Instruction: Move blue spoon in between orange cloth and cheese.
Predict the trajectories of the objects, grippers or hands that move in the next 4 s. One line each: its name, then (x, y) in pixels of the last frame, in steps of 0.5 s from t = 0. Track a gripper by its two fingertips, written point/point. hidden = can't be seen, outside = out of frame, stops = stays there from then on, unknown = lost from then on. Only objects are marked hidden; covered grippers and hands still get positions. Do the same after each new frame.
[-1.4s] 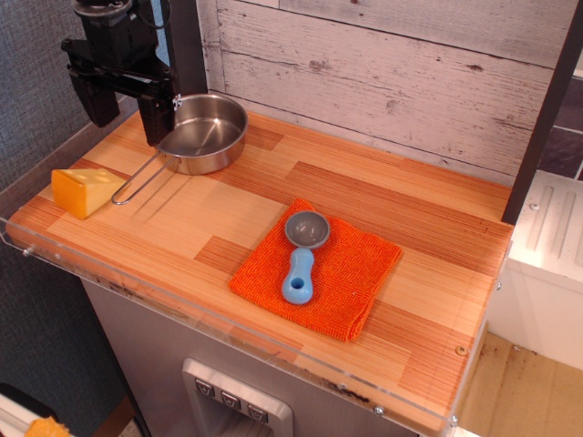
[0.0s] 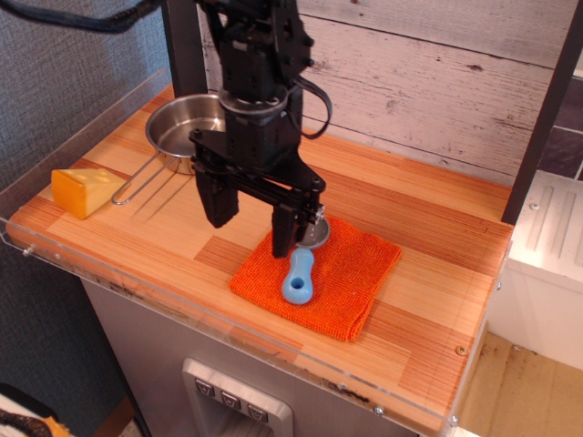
blue-handled spoon with grey bowl: (303, 256) (303, 256) (303, 256) (297, 252) (254, 215) (183, 156) (181, 206) (184, 213) (184, 215)
black robot gripper: (220, 224)/(282, 255) (245, 251)/(305, 283) (260, 270)/(318, 302) (264, 275)/(307, 299) (230, 245)/(261, 258) (157, 187)/(188, 195) (156, 230)/(182, 243) (138, 222)/(181, 243) (117, 178)/(169, 198)

